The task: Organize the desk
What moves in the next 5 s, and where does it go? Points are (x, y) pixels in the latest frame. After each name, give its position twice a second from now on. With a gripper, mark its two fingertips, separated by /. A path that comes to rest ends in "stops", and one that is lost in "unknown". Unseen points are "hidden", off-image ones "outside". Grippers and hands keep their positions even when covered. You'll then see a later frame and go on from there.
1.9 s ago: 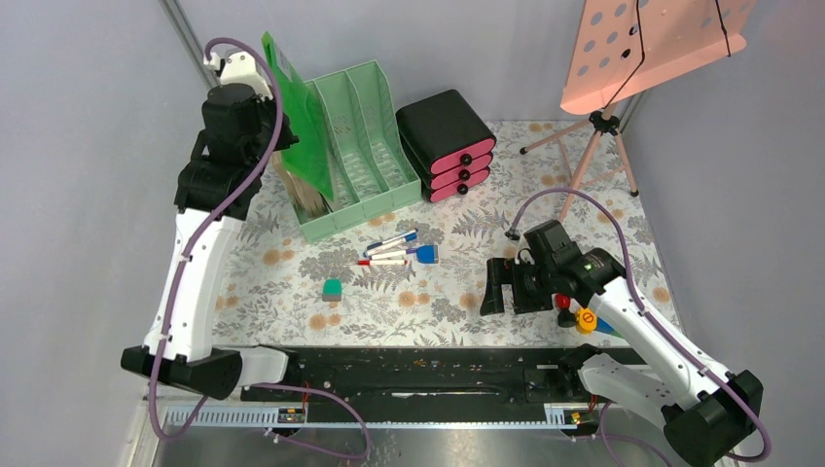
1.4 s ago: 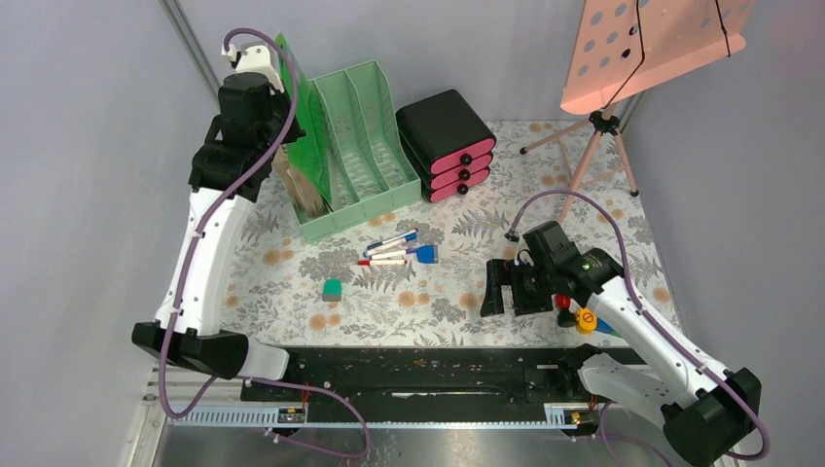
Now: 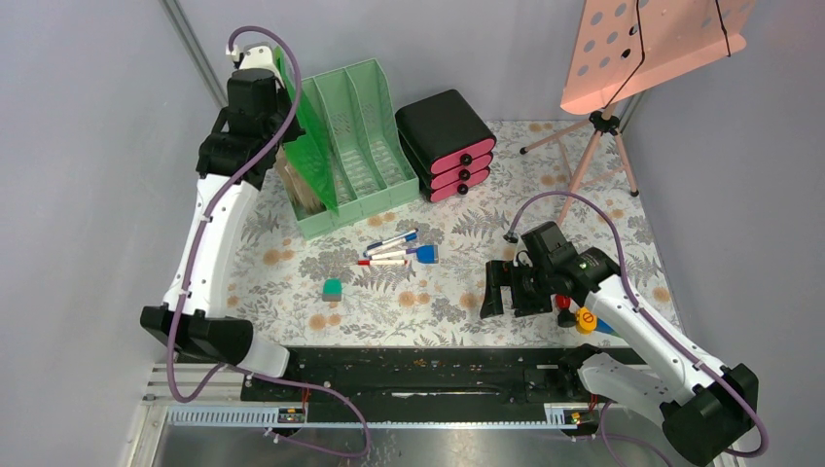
robot's left gripper: (290, 117)/(290, 117) (291, 108)/(291, 108) (281, 108)/(281, 108) (280, 97)/(280, 97) (291, 112)/(293, 112) (272, 106)/(302, 100) (283, 153)/(314, 149) (319, 240)/(346, 238) (334, 274)/(360, 270) (342, 280)/(370, 282) (343, 285)/(372, 290)
robot's right gripper: (481, 315)/(514, 314) (481, 315)/(514, 315) (481, 315)/(514, 315) (480, 315)/(513, 315) (480, 315)/(513, 315) (479, 315)/(512, 315) (471, 308)/(503, 311) (463, 300)/(494, 305) (461, 281)/(491, 293) (457, 206)/(478, 227) (461, 160)/(470, 178)

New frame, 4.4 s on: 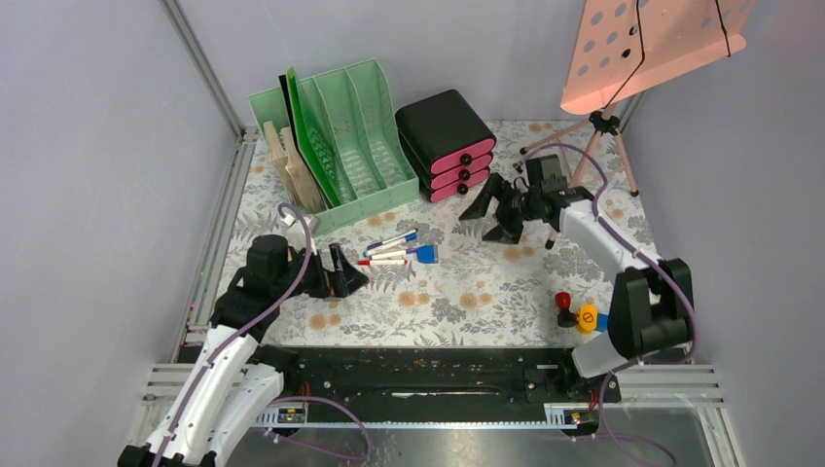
robot's left gripper: (341, 278)/(367, 278) (343, 284)/(372, 290) (343, 288)/(373, 293) (343, 289)/(374, 294) (342, 289)/(373, 294) (342, 288)/(373, 293) (340, 289)/(371, 293) (341, 288)/(373, 291) (378, 218)/(411, 215) (413, 173)/(446, 163) (404, 153)/(429, 136)
robot's right gripper: (460, 218)/(482, 238) (455, 165)/(467, 185) (464, 150)/(469, 162) (462, 153)/(466, 162) (462, 158)/(465, 166) (454, 180)/(456, 183) (457, 175)/(470, 193) (479, 147)/(496, 169) (479, 133)/(497, 155) (478, 124)/(490, 141) (479, 127)/(488, 142)

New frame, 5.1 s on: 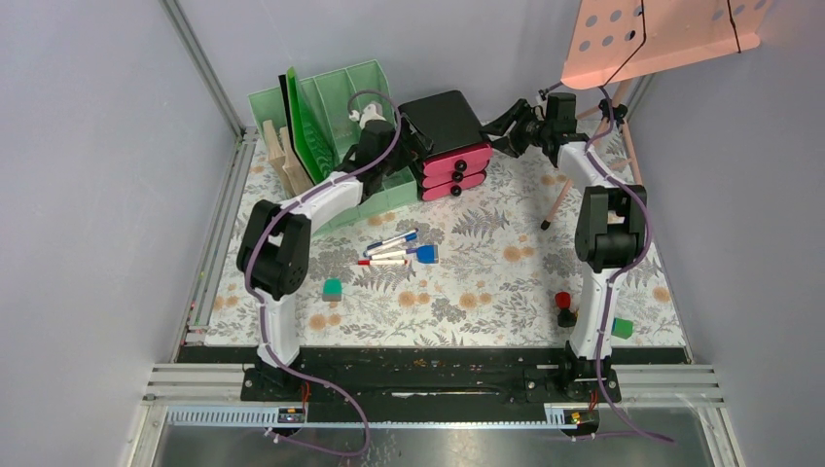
black and pink drawer unit: (446, 144) (454, 156) (463, 175) (477, 184) stops
pink drawer with black knob: (458, 160) (455, 175) (462, 197) (474, 210) (474, 210) (474, 210) (474, 210) (474, 210) (474, 210) (477, 215) (479, 220)
robot's left gripper: (408, 156)/(432, 140) (421, 162)/(442, 148) (432, 182)/(454, 170) (409, 190)/(439, 181) (337, 204)/(373, 207) (349, 276)/(378, 282) (334, 283)/(365, 289) (333, 283)/(364, 290) stops
robot's right gripper: (479, 129)/(488, 142) (484, 151)/(494, 166) (487, 175)/(505, 197) (512, 202)/(541, 221) (514, 240)/(546, 256) (487, 250)/(519, 261) (466, 227)/(495, 238) (466, 215)/(484, 220) (468, 214)/(481, 218) (474, 227)/(486, 231) (475, 242)/(487, 245)

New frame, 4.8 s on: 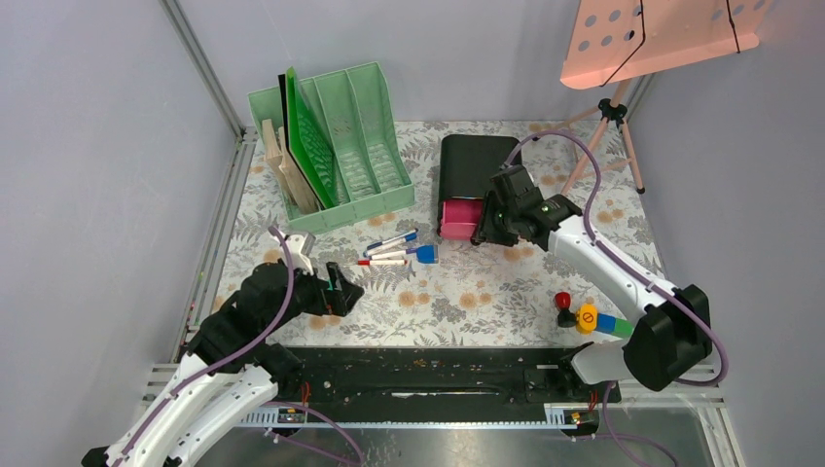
teal eraser block: (333, 290) (333, 290) hidden hidden hidden (333, 290) (334, 290) (336, 292) (342, 298) (362, 288) (394, 268)
robot's left gripper: (331, 285)/(363, 289) (328, 286)/(361, 287) (328, 289)/(362, 289) (329, 290)/(364, 290) (318, 294)/(355, 286) (310, 288)/(345, 277) (321, 294)/(349, 288) (328, 291)/(344, 288) (337, 297)/(352, 293) (363, 288)/(374, 283) (386, 277)/(395, 271)
robot's right gripper: (474, 235)/(487, 238) (475, 245)/(488, 249) (472, 246)/(498, 253) (474, 256)/(504, 263) (484, 283)/(514, 290) (484, 294)/(513, 301) (484, 295)/(513, 302) (484, 295)/(513, 302) (484, 294)/(518, 303) (494, 294)/(529, 303) (496, 296)/(531, 305)

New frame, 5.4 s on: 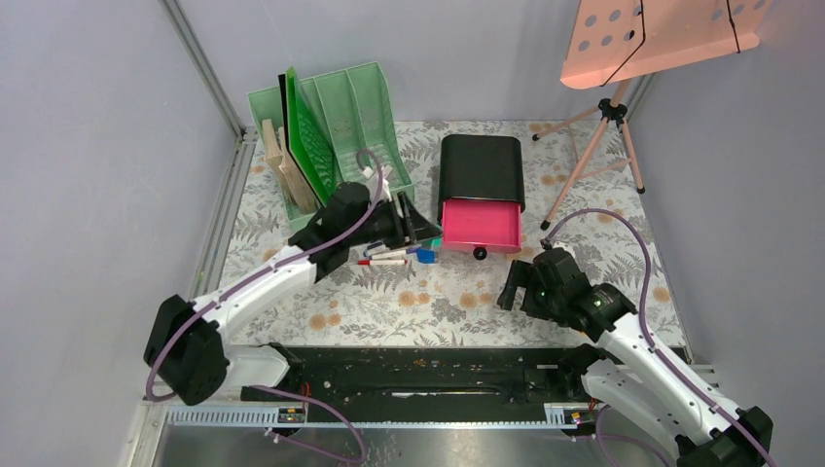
teal eraser block: (433, 241) (464, 212) (470, 223) (472, 234) (480, 241) stops
robot's left gripper: (432, 237)/(442, 233) (464, 207)/(476, 206) (469, 220)/(484, 221) (463, 224)/(480, 225) (464, 212)/(486, 213) (428, 195)/(452, 199) (368, 250)/(401, 251) (364, 270)/(396, 269) (364, 273)/(396, 273) stops
robot's right gripper: (498, 301)/(533, 310) (501, 302)/(536, 311) (502, 303)/(537, 312) (501, 303)/(537, 313) (501, 304)/(537, 313) (501, 304)/(536, 313) (501, 305)/(536, 314) (508, 306)/(544, 317) (527, 300)/(559, 323) (532, 299)/(561, 325) (553, 287)/(577, 319)

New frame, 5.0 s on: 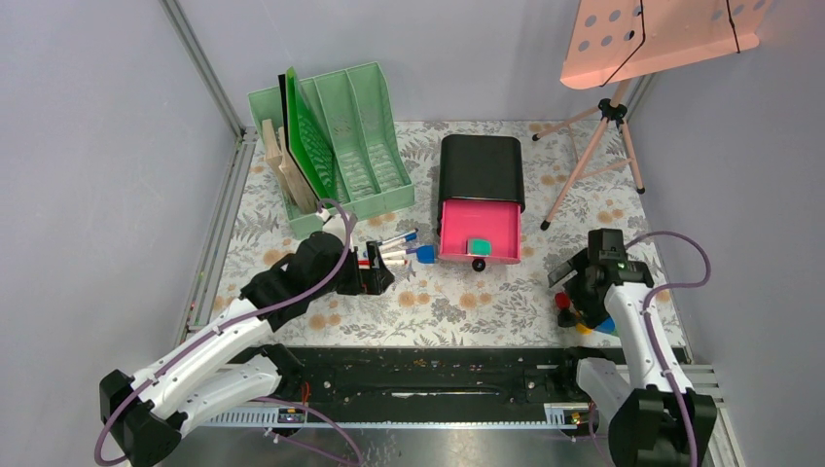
red and black stamp: (565, 310) (565, 310) (564, 308) (561, 302) (561, 299) (560, 296) (566, 263) (557, 239) (530, 227) (504, 222) (496, 219)
robot's right gripper: (552, 287)/(576, 319) (551, 300)/(574, 331) (552, 295)/(574, 326) (547, 292)/(565, 321) (548, 299)/(564, 317) (548, 300)/(561, 314) (554, 270)/(567, 284) (551, 251)/(566, 263) (520, 238)/(539, 244) (495, 236)/(513, 241) (489, 235)/(508, 240)

